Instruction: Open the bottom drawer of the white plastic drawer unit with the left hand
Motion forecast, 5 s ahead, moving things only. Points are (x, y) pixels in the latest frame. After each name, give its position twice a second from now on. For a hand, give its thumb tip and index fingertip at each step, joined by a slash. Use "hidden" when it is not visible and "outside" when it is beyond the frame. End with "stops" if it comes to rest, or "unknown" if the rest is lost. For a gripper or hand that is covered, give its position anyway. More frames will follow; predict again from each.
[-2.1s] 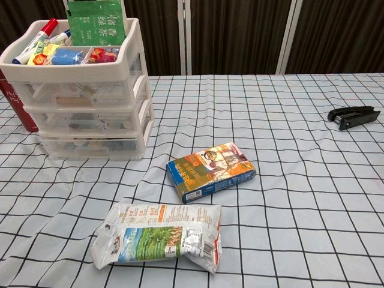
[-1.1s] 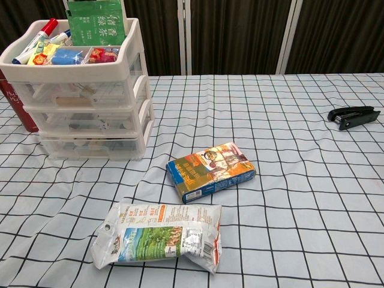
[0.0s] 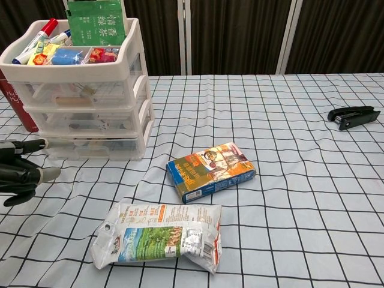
clear plastic drawer: (97, 136) (97, 136) (97, 136) (97, 136) (97, 136) (98, 135) (100, 137) (99, 146) (98, 151) stops
yellow eraser: (95, 145) (95, 145) (95, 145) (95, 145) (95, 145) (97, 144) (100, 146) (100, 154) (98, 158) stops
black staple remover: hidden hidden hidden hidden hidden hidden (122, 139) (122, 144) (121, 148) stops
small white round cap: (80, 142) (80, 142) (80, 142) (80, 142) (80, 142) (82, 142) (84, 144) (81, 153) (80, 158) stops
left robot hand: (60, 171)/(73, 144) (76, 170)/(81, 149) (89, 174)/(93, 156) (98, 171)/(101, 155) (105, 170)/(108, 155) (111, 170)/(112, 155) (114, 173)/(116, 158) (108, 185)/(115, 168) (84, 189)/(98, 164) (52, 184)/(72, 147) (36, 177)/(53, 140)

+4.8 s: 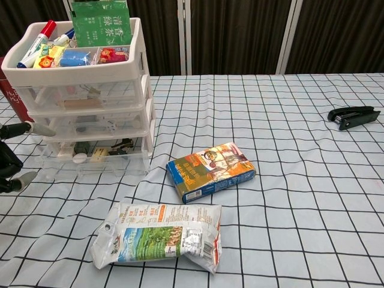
clear plastic drawer: (98, 151) (98, 151) (98, 151) (94, 163) (91, 168) stops
yellow eraser: (98, 158) (98, 158) (98, 158) (93, 174) (91, 182) stops
black staple remover: (121, 148) (121, 148) (121, 148) (119, 160) (118, 165) stops
small white round cap: (80, 158) (80, 158) (80, 158) (73, 174) (71, 181) stops
left robot hand: (37, 173)/(55, 134) (37, 182)/(54, 148) (46, 189)/(63, 158) (46, 190)/(56, 177) (46, 193)/(60, 175) (34, 183)/(57, 143) (21, 167)/(60, 117) (22, 154)/(62, 118) (39, 153)/(76, 132) (62, 161)/(96, 146) (73, 170)/(100, 151)

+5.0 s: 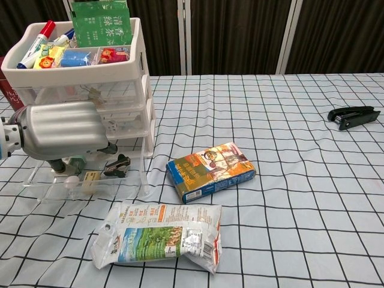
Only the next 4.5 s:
yellow eraser: (91, 182) (91, 182) (91, 182) (86, 183) (83, 184) (79, 174) (63, 147) (1, 142) hidden (1, 161)
small white round cap: (71, 182) (71, 182) (70, 183) (61, 189) (59, 192) stops
left robot hand: (73, 170)/(100, 151) (77, 178)/(101, 167) (80, 181)/(100, 173) (78, 183)/(95, 178) (76, 184)/(91, 180) (71, 174)/(87, 169) (54, 151)/(69, 140) (0, 146)/(4, 133) outside outside

